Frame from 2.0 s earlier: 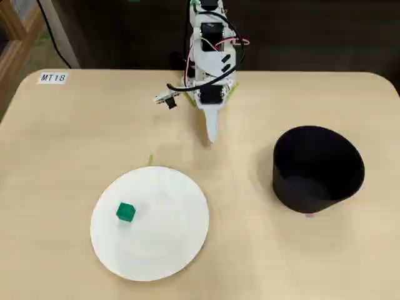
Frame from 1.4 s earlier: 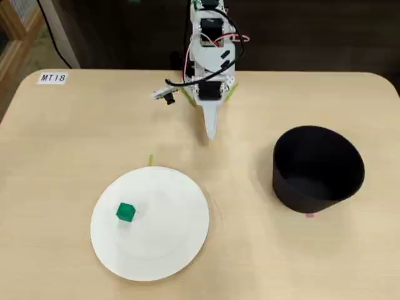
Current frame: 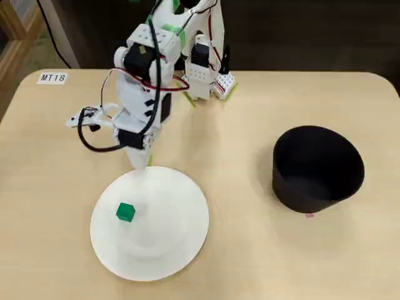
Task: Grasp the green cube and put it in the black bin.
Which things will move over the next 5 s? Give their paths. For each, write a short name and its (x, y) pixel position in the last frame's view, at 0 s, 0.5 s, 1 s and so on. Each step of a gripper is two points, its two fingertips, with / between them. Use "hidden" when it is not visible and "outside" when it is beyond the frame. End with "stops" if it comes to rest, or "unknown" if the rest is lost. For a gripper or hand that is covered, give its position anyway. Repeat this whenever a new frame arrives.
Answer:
green cube: (126, 212) (126, 212) (126, 212) (126, 212) (125, 211) (125, 209) (124, 210) (174, 186) (256, 145) (321, 117) (333, 137)
white robot gripper: (139, 171)/(141, 168) (124, 192)/(127, 189) (123, 200)/(129, 191) (123, 210)/(131, 195) (122, 216)/(131, 199) (121, 217)/(129, 202) (120, 218)/(127, 205) (174, 194)/(176, 181) (263, 153)/(256, 141) (334, 123)/(319, 113) (345, 143)/(329, 131)

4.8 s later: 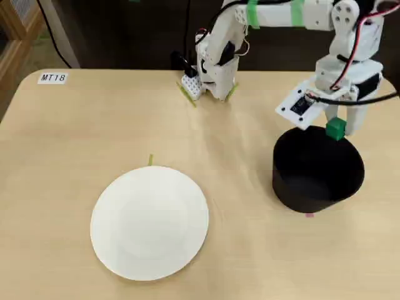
green cube: (336, 128) (329, 150) (326, 164) (324, 176) stops
white robot gripper: (348, 134)/(331, 122) (341, 156)/(326, 144) (280, 139)/(273, 131) (229, 125)/(228, 121) (217, 124)/(216, 120) (205, 122)/(205, 119) (208, 133)/(208, 131) (208, 135)/(208, 133) stops

